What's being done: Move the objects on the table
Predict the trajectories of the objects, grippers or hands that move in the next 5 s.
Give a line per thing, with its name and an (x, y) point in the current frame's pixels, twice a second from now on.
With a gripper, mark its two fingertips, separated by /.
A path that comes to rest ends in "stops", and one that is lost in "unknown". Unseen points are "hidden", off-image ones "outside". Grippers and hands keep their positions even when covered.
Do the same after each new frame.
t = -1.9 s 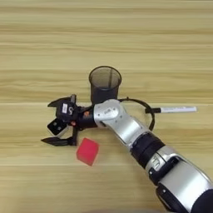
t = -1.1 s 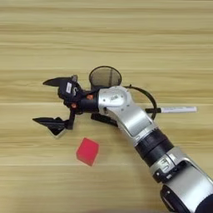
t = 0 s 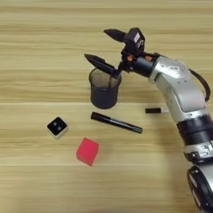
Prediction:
black mesh pen holder: (105, 87) (105, 87) (105, 87) (105, 87) (105, 87) (105, 87) (101, 90) (93, 93) (88, 96) stops
robot gripper: (104, 31)/(84, 55) (131, 28)/(110, 43) (140, 31)/(118, 45) (142, 35)/(120, 49) (139, 39)/(119, 56) (135, 45)/(116, 64) (123, 48)/(106, 70) (116, 51)/(100, 75) (110, 53)/(96, 77) (115, 49)/(100, 73) (140, 35)/(121, 58)

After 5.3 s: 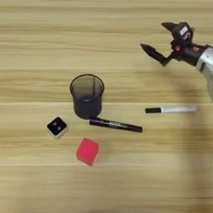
white marker with black cap: (171, 110) (171, 110) (171, 110) (171, 110) (171, 110) (171, 110) (171, 111) (165, 104) (159, 98) (152, 94) (151, 109)
robot gripper: (161, 24)/(140, 44) (174, 38)/(162, 63) (178, 65)/(172, 92) (180, 87)/(177, 114) (183, 96)/(179, 120) (184, 100)/(180, 118) (183, 104)/(181, 116) (178, 103)/(176, 111) (172, 101)/(171, 107) (165, 96)/(164, 102) (164, 109)/(164, 117)

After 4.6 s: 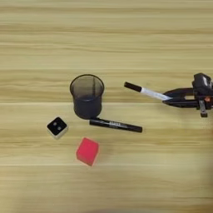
black mesh pen holder: (87, 97) (87, 97) (87, 97) (87, 97) (87, 97) (87, 97) (87, 97) (87, 97) (87, 94) (87, 91) (87, 87)
black marker: (115, 125) (115, 125) (115, 125) (115, 125) (115, 125) (115, 125) (115, 125) (115, 125) (115, 123) (115, 120) (115, 116)
white marker with black cap: (150, 93) (151, 113) (151, 133) (152, 143) (151, 140) (151, 140) (151, 140) (153, 143) stops
robot gripper: (163, 95)/(162, 102) (164, 112)/(165, 120) (164, 128)/(166, 136) (161, 136)/(166, 147) (153, 131)/(161, 151) (141, 108)/(149, 139) (132, 100)/(135, 133) (130, 105)/(131, 137) (129, 108)/(129, 134) (127, 110)/(127, 127) (126, 113)/(126, 121)

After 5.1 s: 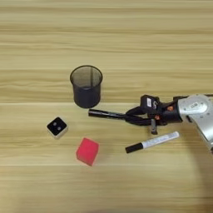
black marker: (114, 116) (113, 116) (115, 107) (139, 86) (158, 90) (158, 96) (158, 100) stops
robot gripper: (125, 113)/(125, 120) (125, 113)/(125, 120) (128, 103)/(128, 110) (152, 85)/(152, 93) (170, 90)/(169, 96) (169, 96)/(168, 103) (166, 97)/(165, 107) (162, 86)/(159, 105) (157, 69)/(153, 97) (150, 50)/(144, 82) (142, 34)/(133, 70)

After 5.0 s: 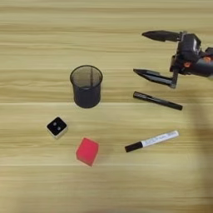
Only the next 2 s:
robot gripper: (142, 34)/(133, 70) (133, 35)/(124, 72) (122, 41)/(114, 79) (109, 57)/(103, 97) (96, 81)/(95, 124)

